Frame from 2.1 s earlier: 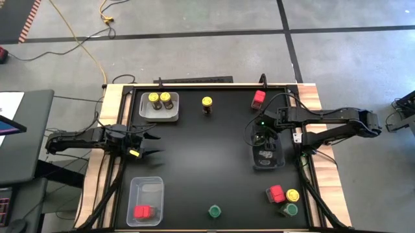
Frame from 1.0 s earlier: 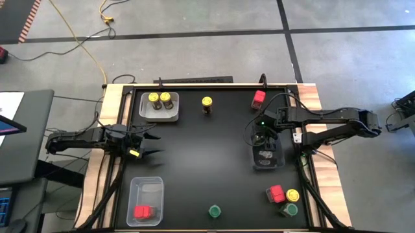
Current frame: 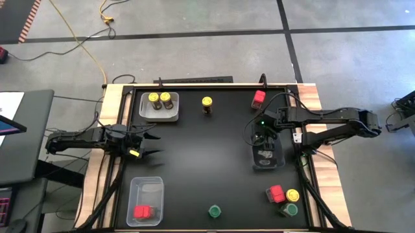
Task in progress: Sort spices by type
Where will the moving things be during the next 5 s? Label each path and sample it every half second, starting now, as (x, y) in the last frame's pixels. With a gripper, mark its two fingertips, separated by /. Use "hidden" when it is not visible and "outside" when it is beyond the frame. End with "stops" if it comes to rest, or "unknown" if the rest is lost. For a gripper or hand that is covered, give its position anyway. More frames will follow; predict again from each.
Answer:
robot's right gripper: (256, 141)/(255, 131) (255, 141)/(254, 131) (255, 141)/(254, 131) (252, 135)/(252, 124) (246, 128)/(247, 117) (243, 126)/(244, 115) (242, 126)/(245, 116) (241, 125)/(244, 116) (241, 121)/(242, 119) (240, 114)/(244, 107) (240, 117)/(246, 105)

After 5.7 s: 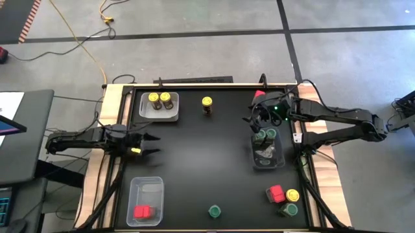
robot's left gripper: (160, 140)/(159, 150) (161, 139)/(161, 147) (160, 134)/(162, 140) (164, 131)/(165, 140) (174, 129)/(179, 138) (179, 131)/(184, 140) (175, 141)/(178, 153) (167, 141)/(169, 153) stops
robot's right gripper: (241, 118)/(248, 108) (242, 118)/(248, 109) (242, 119)/(249, 110) (245, 122)/(252, 112) (260, 131)/(270, 124) (274, 145)/(283, 138) (270, 178)/(283, 174) (267, 187)/(280, 182) (271, 192)/(284, 187) (269, 195)/(282, 190) (266, 197)/(279, 192)

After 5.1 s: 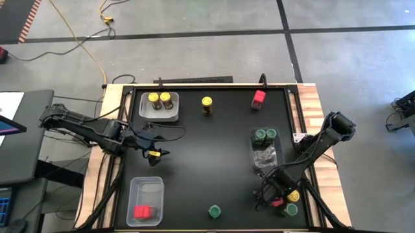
red-lidded spice container: (274, 197) (274, 196) (273, 196) (273, 196) (273, 196) (272, 197) hidden (219, 139) (209, 135) (201, 133) (203, 136)
robot's left gripper: (167, 140)/(169, 152) (167, 140)/(169, 152) (167, 140)/(169, 152) (167, 140)/(169, 152) (167, 140)/(169, 152) (167, 140)/(169, 152) (166, 141)/(168, 153) (161, 137)/(162, 148) (158, 137)/(159, 148) (163, 134)/(165, 144) (176, 139)/(180, 149)
robot's right gripper: (266, 197)/(279, 192) (264, 197)/(276, 190) (262, 197)/(277, 188) (267, 198)/(281, 189) (265, 200)/(278, 191) (268, 199)/(276, 193) (260, 189)/(268, 183) (237, 155)/(244, 148) (211, 135)/(217, 128) (199, 136)/(200, 127) (205, 142)/(205, 132)

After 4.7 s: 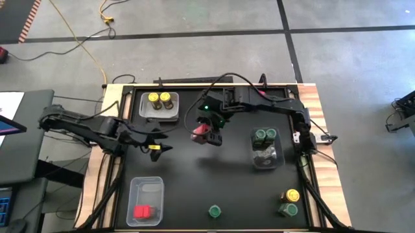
robot's left gripper: (168, 137)/(171, 147) (183, 138)/(187, 148) (191, 136)/(195, 146) (188, 129)/(192, 141) (187, 128)/(193, 143) (188, 125)/(195, 138) (200, 133)/(204, 149) (204, 131)/(207, 148) (204, 132)/(207, 145) stops
robot's right gripper: (204, 139)/(205, 129) (208, 144)/(206, 134) (210, 145)/(209, 135) (210, 145)/(208, 135) (210, 145)/(209, 135) (209, 145)/(208, 135) (209, 145)/(208, 134) (207, 145)/(206, 134) stops

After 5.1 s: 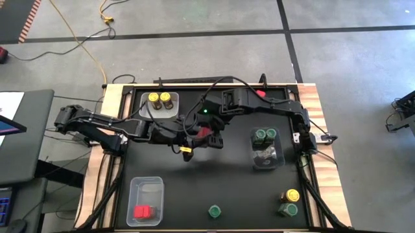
red-lidded spice container: (204, 137) (204, 136) (186, 128) (172, 121) (165, 115) (169, 120) (172, 121) (173, 121) (173, 121) (176, 121) (185, 123)
robot's left gripper: (204, 134)/(206, 142) (201, 133)/(203, 141) (185, 122)/(189, 130) (171, 117)/(173, 125) (162, 113)/(163, 122) (168, 120)/(168, 128) (168, 117)/(169, 125) (173, 119)/(173, 127) (173, 121)/(174, 129) (173, 120)/(175, 132) (165, 117)/(166, 131)
robot's right gripper: (205, 143)/(205, 131) (217, 140)/(217, 124) (236, 128)/(241, 112) (214, 130)/(216, 122) (182, 132)/(184, 119) (172, 131)/(176, 116) (173, 132)/(176, 119) (174, 132)/(175, 122) (175, 133)/(176, 123) (179, 131)/(181, 121) (190, 134)/(191, 124)

